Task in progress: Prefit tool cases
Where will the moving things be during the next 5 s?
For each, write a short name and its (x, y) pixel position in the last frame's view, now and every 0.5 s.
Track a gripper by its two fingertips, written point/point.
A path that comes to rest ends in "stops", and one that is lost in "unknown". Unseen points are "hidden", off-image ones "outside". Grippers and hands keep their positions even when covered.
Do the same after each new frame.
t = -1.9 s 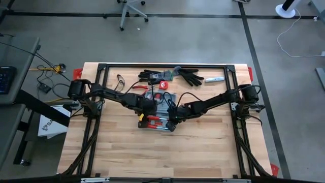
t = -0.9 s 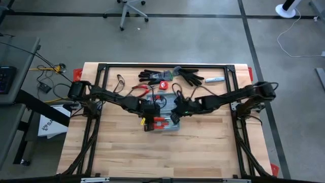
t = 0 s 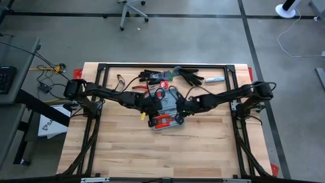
gray plastic tool case: (166, 108) (162, 109) (166, 106) (169, 104) (172, 104) (171, 108) (169, 108) (169, 107) (168, 107) (166, 107) (165, 108)
red-handled screwdriver: (168, 124) (165, 124) (164, 121) (163, 119) (164, 118) (163, 121) (162, 121) (168, 122) (168, 123) (166, 123) (166, 124)
red tape measure: (164, 85) (164, 85) (166, 83) (168, 81) (171, 80) stops
robot's left gripper: (159, 115)/(159, 115) (159, 114)/(159, 117) (155, 114)/(154, 121) (155, 108)/(155, 113) (160, 111)/(160, 112) (162, 110)/(162, 110) (147, 115)/(147, 115) (153, 124)/(153, 124) (156, 116)/(156, 116) (156, 111)/(156, 111) (155, 110)/(156, 114)
robot's right gripper: (178, 112)/(178, 112) (176, 117)/(176, 117) (174, 117)/(174, 117) (175, 118)/(175, 118) (174, 118)/(174, 118) (174, 120)/(174, 120) (175, 124)/(175, 124) (175, 119)/(175, 119) (179, 112)/(179, 112) (177, 118)/(177, 118) (177, 114)/(177, 114)

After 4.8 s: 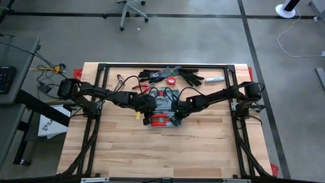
gray plastic tool case: (164, 108) (166, 108) (165, 108) (166, 107) (168, 106) (171, 105) stops
red-handled hammer: (165, 115) (167, 115) (166, 115) (166, 114) (167, 113) (169, 111) (173, 111) (173, 112) (173, 112) (172, 112) (171, 112)
red-handled screwdriver: (165, 124) (167, 124) (165, 124) (165, 123) (165, 121) (165, 119) (172, 119) (172, 120) (172, 120) (170, 120) (168, 120)
robot's left gripper: (155, 111)/(156, 114) (155, 110)/(156, 115) (155, 115)/(155, 120) (155, 111)/(154, 116) (157, 109)/(156, 114) (157, 109)/(157, 111) (163, 111)/(163, 112) (166, 108)/(166, 108) (161, 109)/(161, 109) (163, 109)/(163, 109) (163, 111)/(163, 115)
robot's right gripper: (176, 117)/(176, 117) (179, 115)/(179, 115) (177, 116)/(177, 116) (176, 116)/(176, 116) (177, 117)/(177, 117) (176, 118)/(176, 118) (177, 113)/(177, 113) (183, 102)/(183, 102) (187, 109)/(187, 109) (187, 112)/(187, 112) (185, 115)/(185, 115)

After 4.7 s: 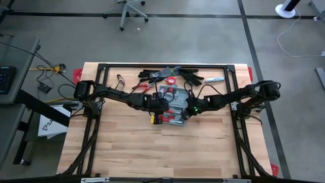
red-handled hammer: (171, 112) (171, 112) (171, 111) (170, 112) (158, 112) (138, 111) (130, 112) stops
robot's left gripper: (165, 109)/(165, 109) (164, 109)/(163, 115) (163, 105)/(163, 111) (162, 110)/(161, 112) (161, 106)/(161, 108) (131, 105)/(132, 107) (119, 112)/(123, 117) (130, 107)/(134, 113) (147, 99)/(150, 104) (159, 106)/(161, 111) (160, 107)/(162, 112)
robot's right gripper: (185, 114)/(185, 114) (184, 115)/(184, 115) (184, 115)/(184, 115) (184, 115)/(184, 115) (185, 108)/(185, 108) (185, 108)/(185, 108) (185, 108)/(185, 108) (185, 108)/(185, 108) (184, 108)/(184, 108) (182, 108)/(182, 108) (181, 111)/(181, 111)

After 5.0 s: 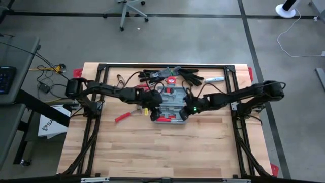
gray plastic tool case: (171, 105) (171, 105) (171, 105) (171, 105) (170, 107) (171, 107) (174, 105) (174, 103) (175, 101) stops
red-handled screwdriver: (169, 120) (169, 120) (169, 120) (169, 121) (167, 125) (167, 133) (170, 144) (164, 141) (157, 137) (151, 133) (146, 128)
robot's left gripper: (160, 107)/(162, 112) (161, 104)/(162, 111) (161, 107)/(162, 114) (162, 111)/(163, 118) (161, 116)/(161, 122) (162, 121)/(162, 127) (161, 126)/(161, 132) (157, 121)/(158, 127) (152, 110)/(153, 114) (152, 109)/(153, 113) (148, 122)/(149, 126)
robot's right gripper: (181, 111)/(181, 111) (176, 112)/(176, 112) (177, 117)/(177, 117) (182, 122)/(182, 122) (181, 125)/(181, 125) (180, 125)/(180, 125) (180, 122)/(180, 122) (186, 142)/(186, 142) (182, 149)/(182, 149) (162, 133)/(162, 133) (165, 125)/(165, 125)

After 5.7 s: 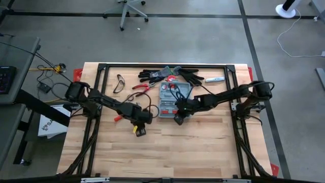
gray plastic tool case: (175, 100) (175, 104) (176, 109) (176, 112) stops
red-handled screwdriver: (138, 120) (133, 119) (128, 117) (125, 116) stops
robot's left gripper: (141, 121)/(142, 125) (140, 112)/(142, 116) (152, 107)/(153, 111) (160, 112)/(161, 116) (164, 110)/(164, 114) (162, 106)/(161, 110) (167, 109)/(165, 114) (166, 109)/(165, 112) (163, 110)/(163, 111) (148, 97)/(148, 98) (148, 96)/(150, 97)

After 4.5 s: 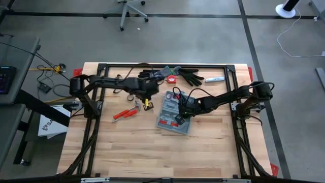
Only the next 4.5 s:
robot's left gripper: (148, 97)/(148, 98) (148, 96)/(150, 97) (149, 97)/(151, 99) (158, 105)/(158, 106) (157, 102)/(157, 102) (158, 114)/(158, 114) (157, 126)/(157, 126) (157, 122)/(157, 122) (156, 124)/(156, 124) (152, 125)/(152, 125)
robot's right gripper: (180, 114)/(180, 114) (179, 114)/(179, 114) (179, 115)/(179, 115) (183, 114)/(183, 114) (189, 111)/(189, 111) (190, 115)/(190, 115) (187, 115)/(187, 115) (194, 117)/(194, 117) (189, 122)/(189, 122) (190, 120)/(190, 120)

